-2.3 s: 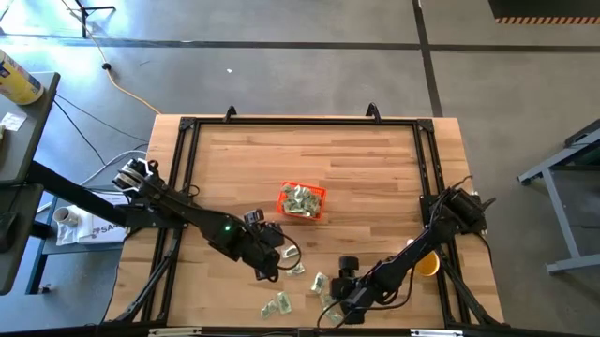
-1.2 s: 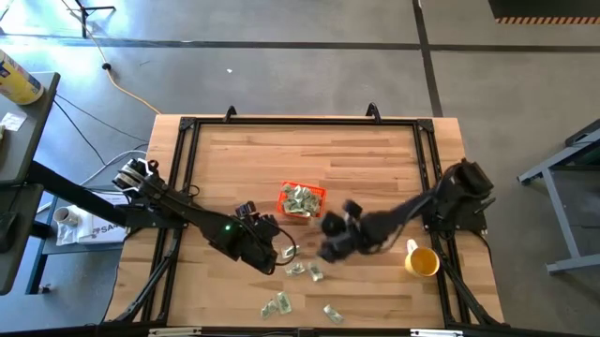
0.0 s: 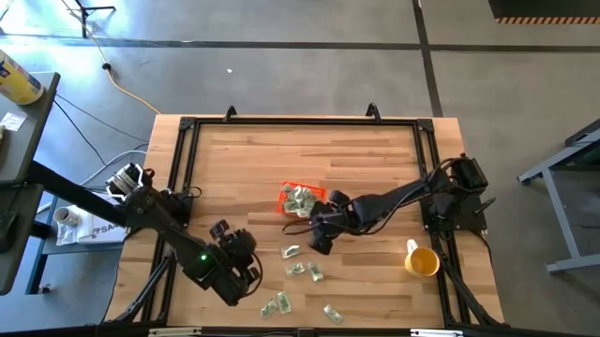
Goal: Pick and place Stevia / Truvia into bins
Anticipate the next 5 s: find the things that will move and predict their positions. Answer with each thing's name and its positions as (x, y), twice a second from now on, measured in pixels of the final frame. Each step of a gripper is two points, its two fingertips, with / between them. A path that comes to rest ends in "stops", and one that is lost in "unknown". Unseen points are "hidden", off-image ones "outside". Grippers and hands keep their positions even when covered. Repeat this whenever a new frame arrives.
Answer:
robot's left gripper: (247, 240)/(254, 250) (243, 236)/(250, 245) (241, 227)/(248, 236) (240, 225)/(247, 234) (241, 225)/(248, 233) (242, 228)/(249, 236) (242, 228)/(249, 236) (260, 241)/(264, 251) (285, 237)/(287, 252) (289, 243)/(291, 258) (290, 242)/(291, 246)
robot's right gripper: (314, 226)/(319, 216) (306, 213)/(307, 212) (303, 205)/(304, 204) (291, 188)/(292, 185) (289, 188)/(290, 187) (295, 199)/(296, 198) (289, 190)/(290, 188) (321, 223)/(322, 216) (351, 261)/(358, 245) (355, 254)/(366, 239) (349, 242)/(360, 228)

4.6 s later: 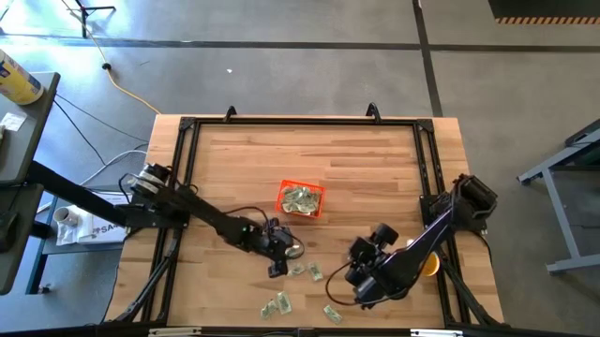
green and white sweetener packet: (291, 251) hidden (303, 199) stops
green and white sweetener packet: (315, 271) (315, 271) (315, 271) (315, 271) (315, 271) hidden hidden hidden hidden (298, 198) (298, 198)
robot's left gripper: (289, 244)/(291, 258) (290, 241)/(290, 243) (299, 198)/(299, 200) (288, 201)/(292, 218) (265, 232)/(269, 248) (243, 233)/(246, 248) (238, 229)/(240, 245) (238, 230)/(239, 245) (245, 239)/(249, 253) (265, 249)/(268, 264) (289, 264)/(289, 279)
robot's right gripper: (354, 252)/(364, 237) (348, 236)/(358, 223) (352, 207)/(359, 199) (346, 228)/(353, 217) (319, 270)/(320, 258) (309, 276)/(313, 261) (318, 271)/(323, 258) (317, 238)/(318, 237) (308, 198)/(311, 195) (310, 219)/(317, 207) (340, 243)/(349, 231)

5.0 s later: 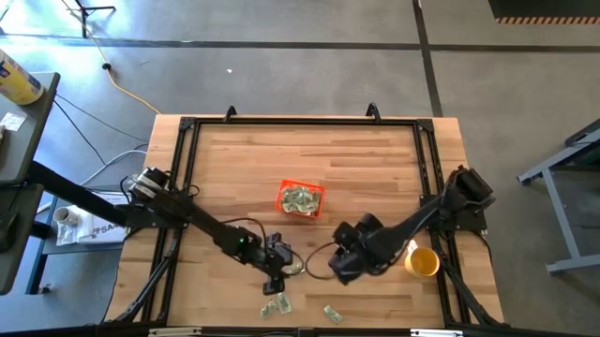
green and white sweetener packet: (295, 270) (293, 270) hidden hidden (304, 199) (301, 199) (301, 199) (300, 199) (300, 199) (300, 199) hidden
robot's left gripper: (289, 264)/(289, 279) (293, 259)/(294, 272) (298, 249)/(298, 251) (307, 192)/(307, 194) (297, 193)/(300, 207) (272, 202)/(275, 218) (267, 215)/(270, 231) (263, 212)/(267, 228) (245, 215)/(249, 230) (233, 246)/(237, 260) (257, 272)/(260, 286)
robot's right gripper: (340, 243)/(349, 231) (346, 245)/(356, 233) (356, 254)/(364, 244) (365, 264)/(372, 255) (359, 263)/(366, 253) (337, 312)/(337, 299) (332, 317)/(332, 304) (329, 292)/(332, 282) (318, 238)/(318, 237) (302, 204)/(304, 202) (311, 220)/(318, 205)

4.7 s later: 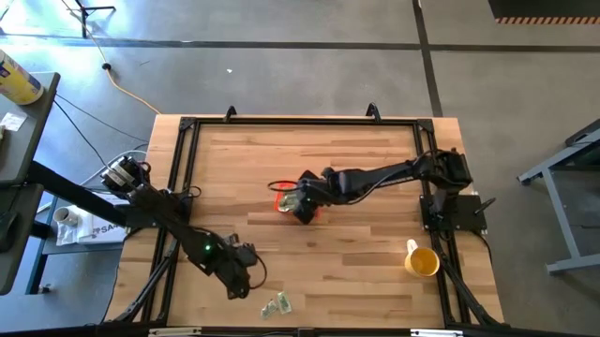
green and white sweetener packet: (269, 308) hidden hidden hidden hidden hidden hidden (301, 201) stops
robot's left gripper: (244, 262)/(247, 277) (265, 281)/(268, 295) (271, 295)/(275, 310) (264, 297)/(268, 312) (265, 268)/(265, 270) (279, 214)/(279, 215) (296, 194)/(297, 200) (273, 204)/(274, 220) (244, 235)/(247, 249) (242, 249)/(247, 261) (276, 285)/(272, 297)
robot's right gripper: (302, 200)/(307, 194) (322, 229)/(330, 212) (329, 227)/(338, 211) (332, 218)/(341, 203) (339, 212)/(351, 198) (347, 229)/(359, 215) (348, 237)/(360, 223) (319, 270)/(322, 251) (299, 300)/(290, 282) (295, 295)/(290, 275) (321, 249)/(324, 230)

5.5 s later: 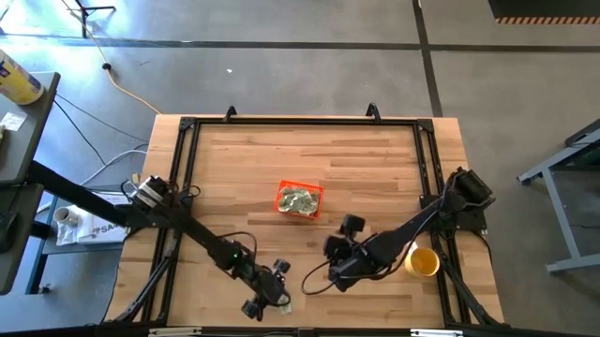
green and white sweetener packet: (284, 302) (287, 296) (301, 238) (301, 216) (302, 199) stops
robot's left gripper: (287, 296)/(278, 308) (286, 287)/(284, 290) (298, 233)/(297, 235) (303, 191)/(304, 196) (300, 192)/(303, 207) (273, 208)/(272, 225) (253, 212)/(246, 224) (222, 188)/(216, 201) (233, 189)/(229, 201) (233, 195)/(234, 206) (233, 194)/(233, 206)
robot's right gripper: (329, 251)/(334, 232) (334, 245)/(341, 228) (351, 245)/(362, 229) (351, 247)/(362, 231) (351, 248)/(361, 231) (333, 222)/(344, 203) (335, 219)/(337, 204) (368, 196)/(365, 180) (378, 198)/(373, 182) (367, 196)/(367, 181) (363, 203)/(365, 187)

